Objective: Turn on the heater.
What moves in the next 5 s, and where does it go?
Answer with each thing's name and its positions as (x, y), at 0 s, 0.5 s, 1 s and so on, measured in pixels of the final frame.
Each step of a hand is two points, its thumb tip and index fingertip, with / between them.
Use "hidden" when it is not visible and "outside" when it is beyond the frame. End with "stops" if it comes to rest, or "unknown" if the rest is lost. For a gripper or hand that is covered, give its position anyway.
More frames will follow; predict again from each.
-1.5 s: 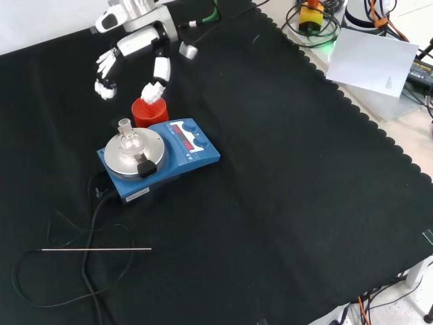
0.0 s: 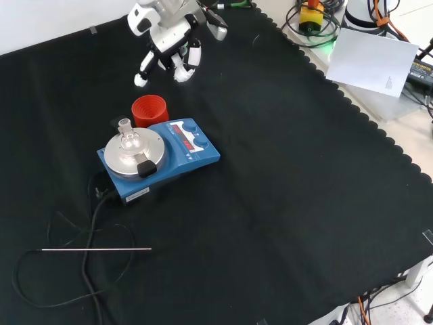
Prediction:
white and black robot hand: (179, 79)/(139, 83) (184, 82)/(147, 94) (192, 82)/(158, 98) (207, 84)/(174, 103) (223, 86)/(192, 108) (233, 91)/(203, 115) (233, 99)/(204, 124) (233, 105)/(205, 131) (232, 107)/(204, 133) stops

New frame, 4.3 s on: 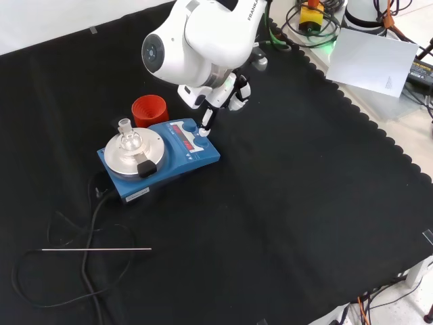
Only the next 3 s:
white and black robot hand: (231, 108)/(203, 134) (230, 108)/(202, 135) (230, 109)/(202, 135) (229, 110)/(201, 137) (229, 112)/(199, 138) (228, 112)/(196, 139) (226, 103)/(195, 128)

